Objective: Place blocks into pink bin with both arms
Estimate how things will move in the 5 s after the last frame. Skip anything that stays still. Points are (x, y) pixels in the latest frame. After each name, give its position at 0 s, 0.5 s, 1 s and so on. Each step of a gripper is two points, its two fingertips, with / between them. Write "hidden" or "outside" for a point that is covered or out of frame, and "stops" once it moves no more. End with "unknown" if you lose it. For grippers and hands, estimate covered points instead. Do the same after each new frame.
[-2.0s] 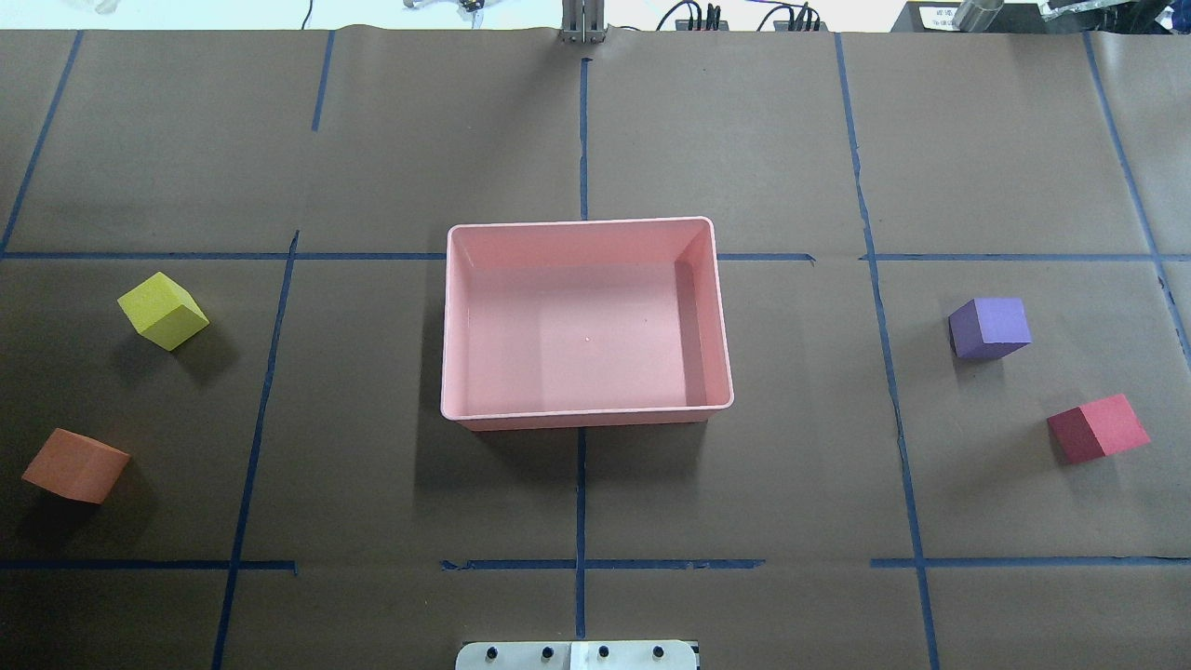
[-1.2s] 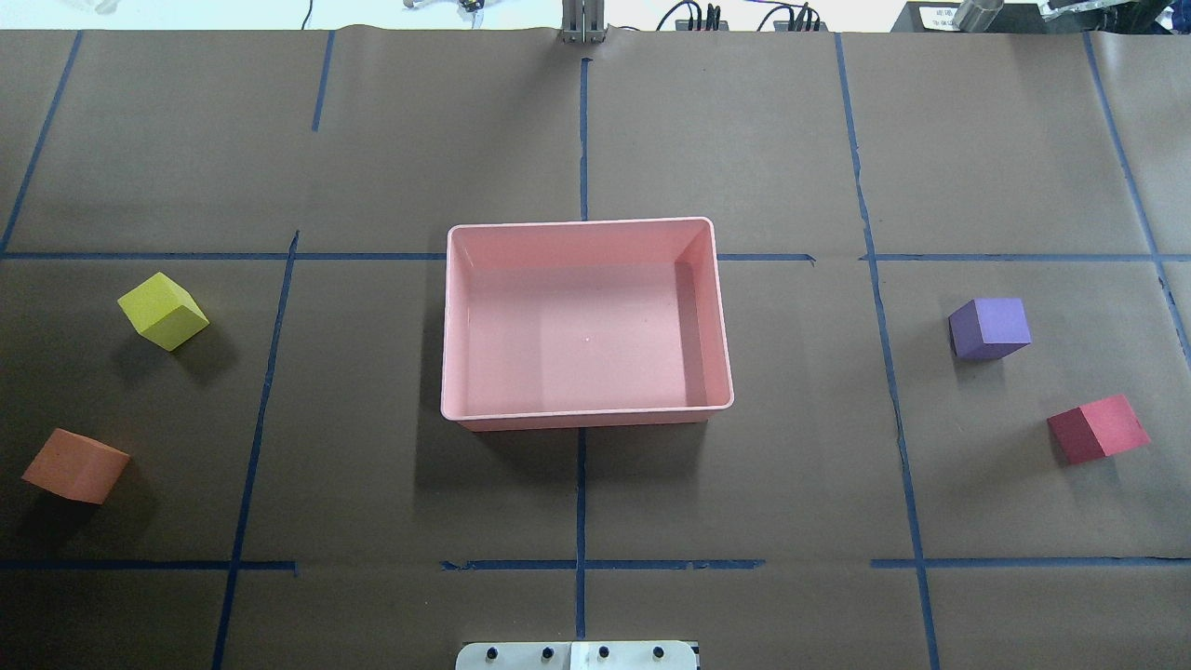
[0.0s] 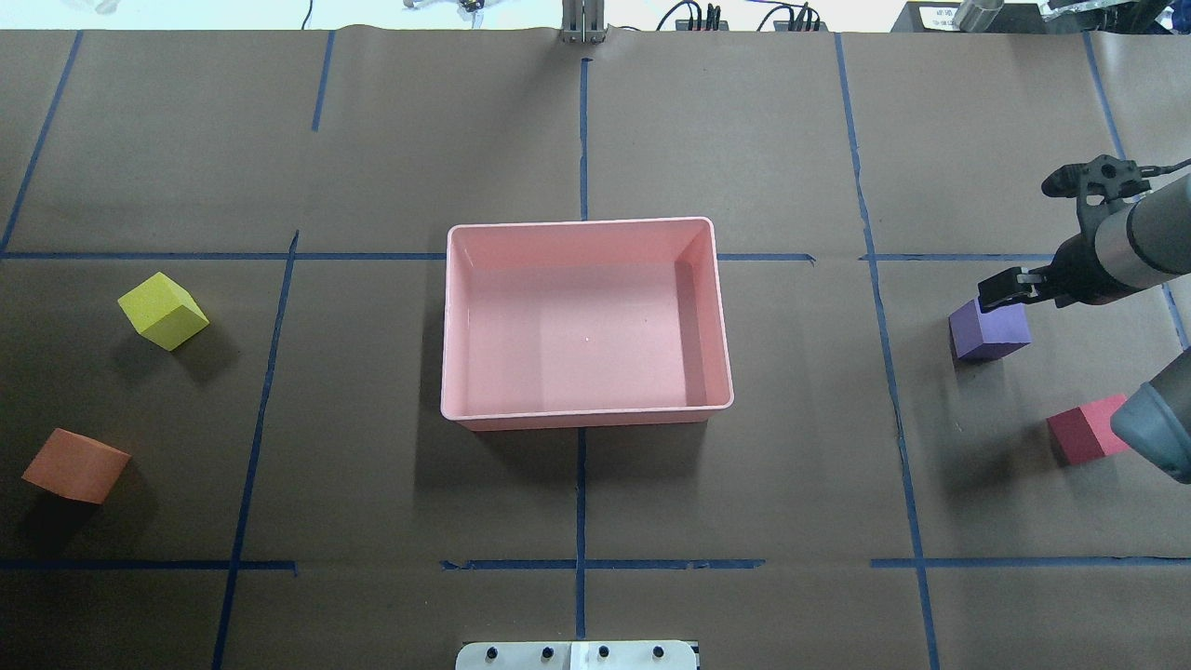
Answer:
purple block: (990, 328) (991, 329) (990, 326) (948, 301) (824, 272) (647, 299) (580, 369) (603, 362) stops
robot's left gripper: outside outside outside outside outside outside outside outside outside/(34, 253) (87, 254)/(128, 296) (119, 277)/(155, 321)
robot's right gripper: (979, 303)/(1048, 298) (966, 326)/(1032, 319) (963, 332)/(1008, 326) (929, 307)/(971, 302) (792, 258)/(840, 260) (624, 283)/(676, 292) (547, 323)/(604, 334) (577, 290)/(660, 296) (726, 218)/(810, 210) (885, 185)/(966, 162) (947, 181)/(1026, 155)

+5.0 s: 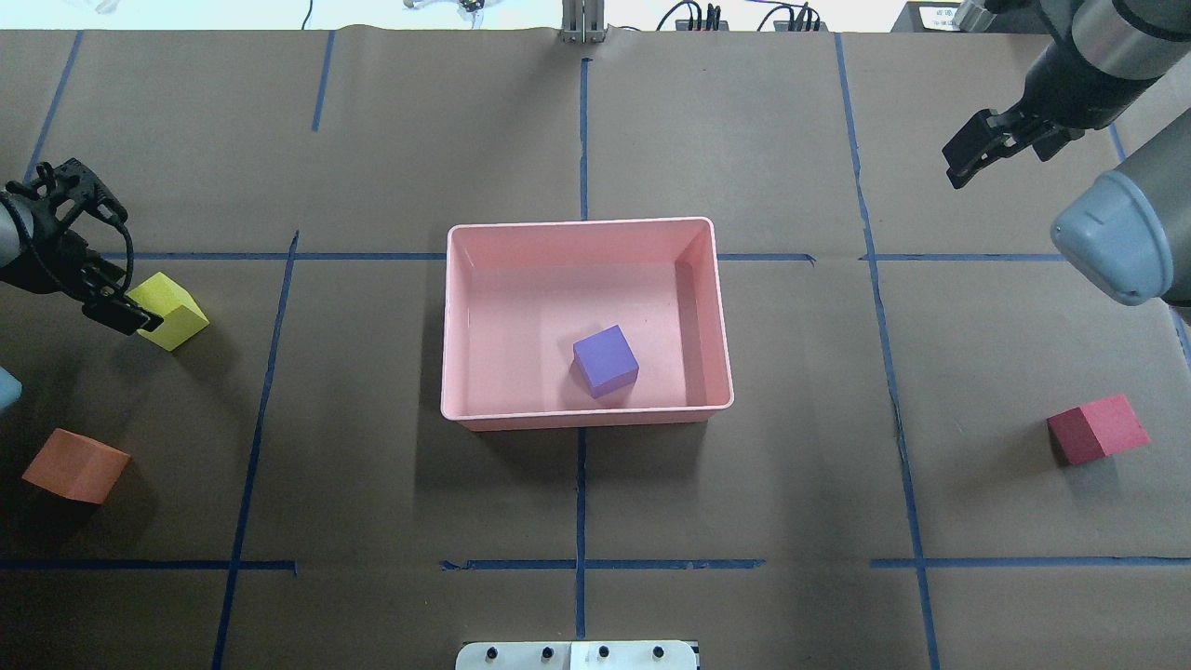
yellow block: (162, 311) (164, 311) (169, 314) (188, 309) (219, 267) (289, 214) (424, 258) (499, 343) stops
robot's left gripper: (120, 279)/(156, 323) (122, 288)/(158, 329) (150, 307)/(186, 345) (167, 319)/(190, 342) (196, 277)/(223, 295) (276, 229)/(313, 237) (403, 268)/(450, 271) (438, 298)/(517, 297) stops
robot's right gripper: (948, 181)/(1026, 155) (951, 183)/(1030, 158) (954, 185)/(1033, 160) (956, 187)/(1035, 162) (991, 192)/(1068, 163) (1061, 221)/(1133, 188) (1117, 286)/(1184, 251) (1143, 338)/outside (1083, 393)/(1147, 368) (1078, 423)/(1139, 399) (1076, 437)/(1130, 415)

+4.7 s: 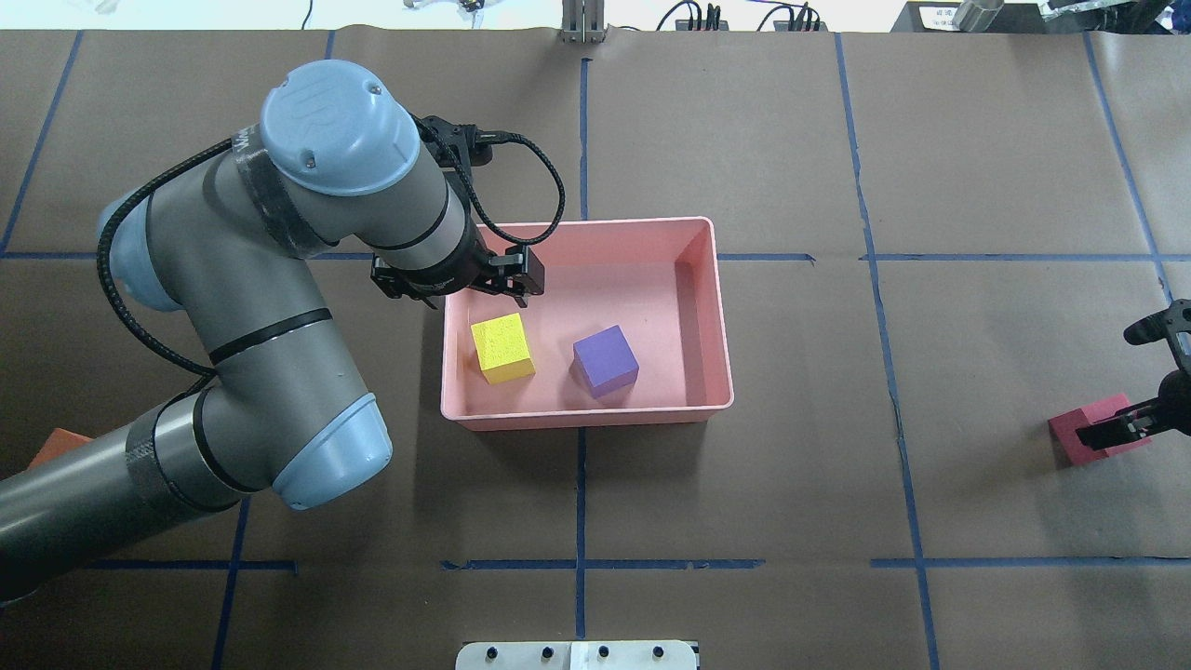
red block: (1098, 428) (1104, 426) (1069, 402) (957, 316) (821, 275) (710, 289) (633, 300) stops
robot's left gripper: (441, 299)/(521, 298) (439, 299)/(518, 298) (414, 306)/(494, 308) (323, 305)/(400, 325) (188, 289)/(259, 325) (112, 305)/(177, 347) (49, 356)/(109, 398) (4, 389)/(66, 424) (17, 420)/(82, 444) (34, 450)/(95, 475) (60, 455)/(114, 478)
robot's right gripper: (1077, 431)/(1137, 407) (1076, 436)/(1120, 418) (1038, 411)/(1077, 395) (929, 328)/(973, 318) (780, 273)/(831, 272) (675, 273)/(735, 276) (657, 272)/(738, 275) (691, 258)/(771, 257) (710, 263)/(790, 260) (720, 269)/(800, 266) (734, 271)/(814, 265)

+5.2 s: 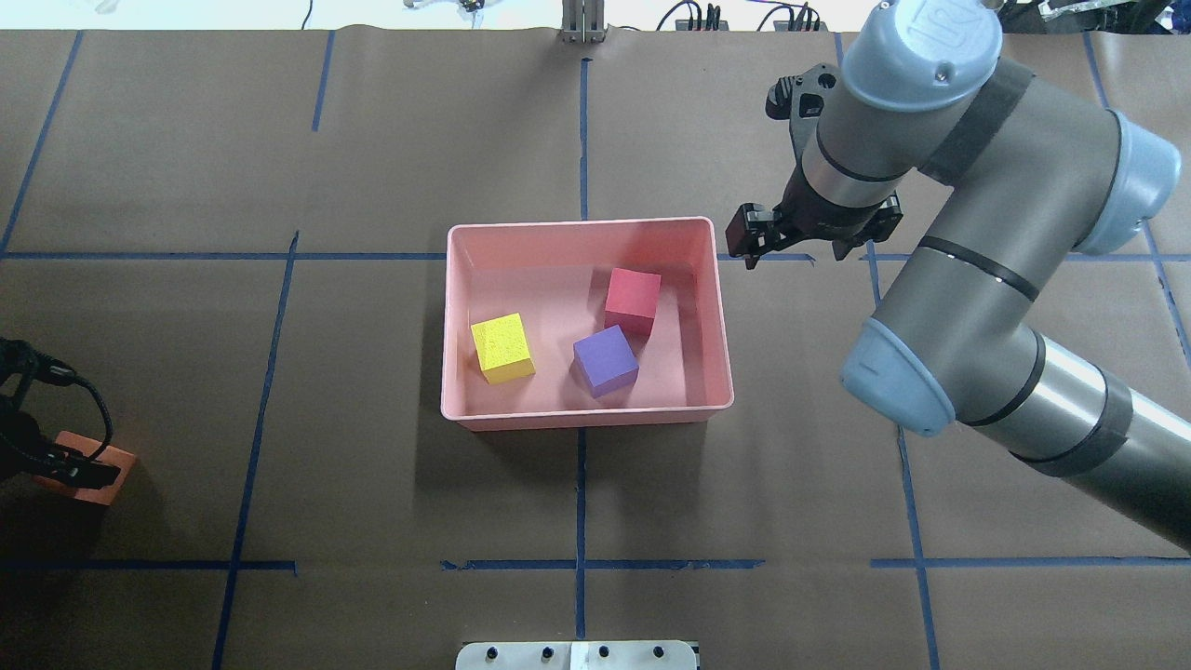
orange block: (84, 467) (104, 463) (217, 376) (368, 306) (503, 270) (554, 277) (570, 279) stops
robot's left gripper: (74, 459)/(115, 477) (100, 451)/(135, 467) (199, 371)/(237, 382) (346, 299)/(393, 304) (501, 264)/(548, 263) (493, 270)/(571, 270) (376, 253)/(452, 266) (126, 195)/(197, 218) outside outside outside
robot's right gripper: (752, 259)/(832, 250) (873, 212)/(949, 194) (1044, 213)/(1113, 185) outside outside outside outside outside outside outside outside

